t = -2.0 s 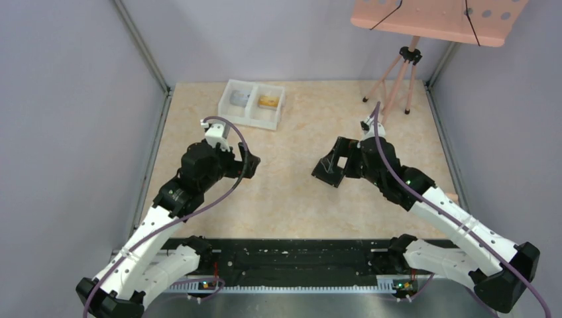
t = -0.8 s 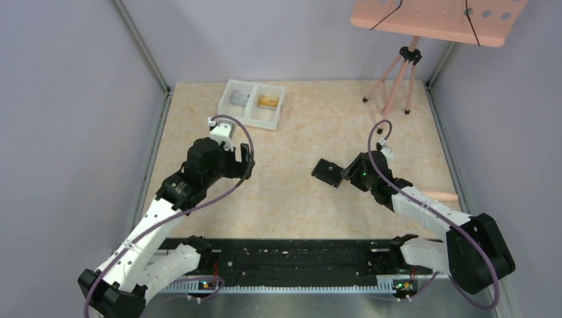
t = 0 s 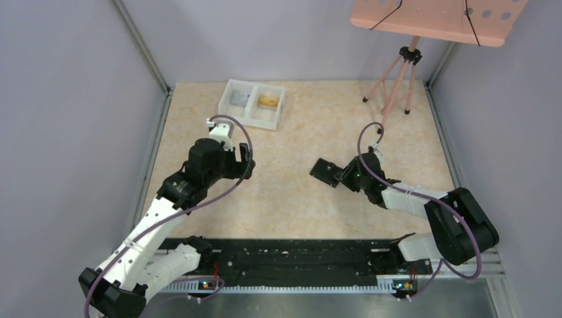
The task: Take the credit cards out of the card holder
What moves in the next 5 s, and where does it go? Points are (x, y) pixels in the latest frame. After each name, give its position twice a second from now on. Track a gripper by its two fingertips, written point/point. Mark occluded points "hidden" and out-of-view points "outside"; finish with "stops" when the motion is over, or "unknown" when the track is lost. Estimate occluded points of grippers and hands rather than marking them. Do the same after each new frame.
black card holder: (327, 172) (319, 181) (315, 187) (319, 192) (319, 199) (319, 199) (319, 199) (311, 202) (305, 203) (302, 205) (295, 206)
robot's left gripper: (232, 161)/(254, 163) (257, 185)/(273, 182) (280, 186)/(293, 182) (292, 192)/(305, 186) (282, 193)/(296, 188) (272, 194)/(286, 188) (265, 194)/(280, 188) (267, 196)/(281, 191) (271, 201)/(285, 196) (275, 201)/(289, 197) (276, 198)/(290, 193)
robot's right gripper: (336, 176)/(339, 178) (331, 186)/(331, 186) (323, 184)/(323, 184) (325, 189)/(325, 189) (328, 191)/(334, 194) (320, 193)/(328, 191) (317, 194)/(322, 192) (316, 193)/(316, 193) (308, 192)/(308, 192) (307, 194)/(307, 194) (302, 193)/(302, 193)

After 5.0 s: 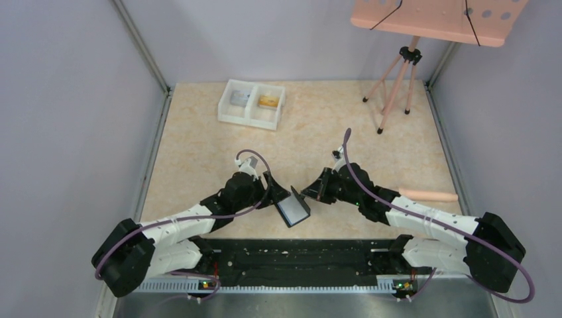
robot's left gripper: (276, 198)/(290, 193) (274, 201)/(287, 196) (272, 203)/(283, 199) (247, 185)/(263, 181) (217, 182)/(234, 176) (213, 185)/(230, 178) (226, 193)/(242, 188) (241, 198)/(256, 193) (254, 201)/(269, 197) (267, 200)/(280, 197) (274, 207)/(284, 204)
robot's right gripper: (302, 192)/(302, 192) (314, 192)/(314, 192) (328, 202)/(331, 203) (313, 186)/(322, 188) (285, 202)/(304, 202) (281, 208)/(301, 205) (287, 207)/(298, 205) (297, 204)/(307, 203) (314, 205)/(320, 205) (313, 202)/(318, 202) (295, 196)/(298, 196)

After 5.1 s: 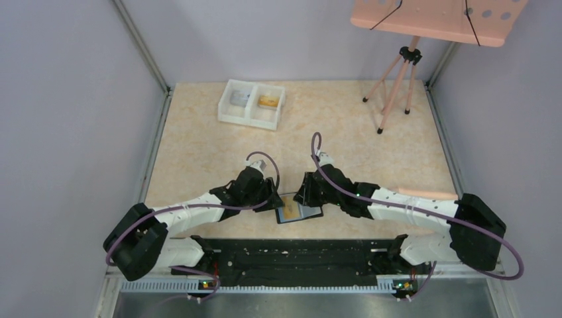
gold credit card: (291, 207) (291, 207) (291, 207) (292, 207) (296, 205) (302, 203) (308, 201) (310, 200) (306, 200) (303, 201) (292, 186)
robot's left gripper: (275, 207)/(284, 205) (279, 205)/(285, 203) (280, 207)/(284, 206) (281, 207)/(285, 206) (283, 207)/(286, 206) (283, 207)/(287, 206) (284, 207)/(288, 206) (283, 201)/(296, 199) (289, 194)/(298, 195) (296, 195)/(298, 195) (290, 183)/(290, 183)
robot's right gripper: (295, 197)/(298, 197) (300, 206)/(302, 206) (298, 208)/(300, 208) (299, 208)/(299, 208) (302, 206)/(302, 206) (309, 204)/(309, 204) (315, 200)/(315, 200) (319, 201)/(319, 201) (313, 199)/(313, 199) (311, 200)/(311, 200) (312, 197)/(317, 194)

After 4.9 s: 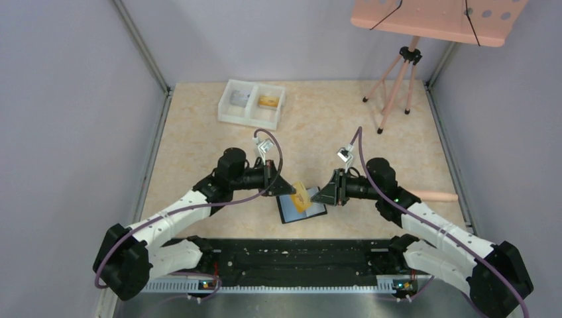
gold credit card: (300, 197) (269, 158) (251, 113) (263, 100) (268, 95) (269, 95) (270, 97) (270, 97) (270, 95) (270, 94) (270, 99)
robot's left gripper: (295, 190)/(295, 190) (263, 154)/(263, 154) (246, 109)/(246, 109) (259, 94)/(259, 94) (262, 90)/(262, 90) stops
robot's right gripper: (311, 198)/(313, 197) (311, 194)/(322, 189) stops

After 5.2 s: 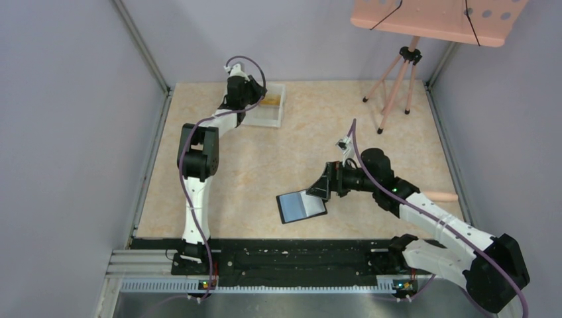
robot's left gripper: (262, 90)/(265, 88) (262, 93)/(266, 92) (256, 114)/(260, 112) (270, 183)/(274, 182) (246, 176)/(253, 174) (219, 171)/(230, 168) (224, 173)/(234, 170) (244, 186)/(251, 184) (253, 192)/(259, 191) (246, 186)/(252, 184) (245, 189)/(251, 187)
robot's right gripper: (307, 191)/(320, 187) (308, 192)/(322, 188) (311, 190)/(317, 190) (304, 202)/(311, 202) (287, 206)/(306, 202) (283, 208)/(304, 203) (290, 208)/(301, 205) (289, 207)/(297, 206) (287, 209)/(303, 205) (279, 208)/(297, 205) (283, 209)/(296, 206)

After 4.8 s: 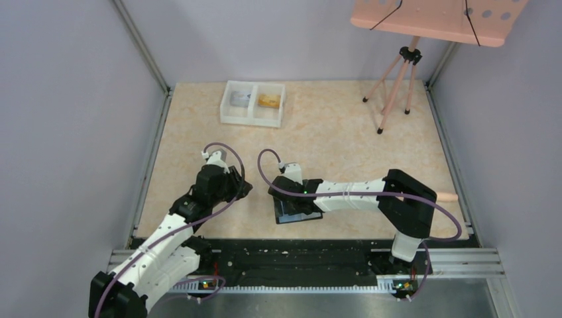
robot's left gripper: (245, 188)/(251, 186) (245, 189)/(251, 187) (245, 189)/(251, 187) (260, 200)/(264, 198) (273, 201)/(274, 200) (278, 205)/(278, 205) stops
robot's right gripper: (280, 210)/(298, 206) (281, 209)/(296, 206) (282, 208)/(293, 206) (282, 209)/(291, 207) (282, 209)/(291, 207) (284, 209)/(292, 208) (290, 207)/(302, 205) (309, 202)/(320, 201) (305, 202)/(309, 201) (297, 208)/(299, 208) (293, 210)/(295, 210)

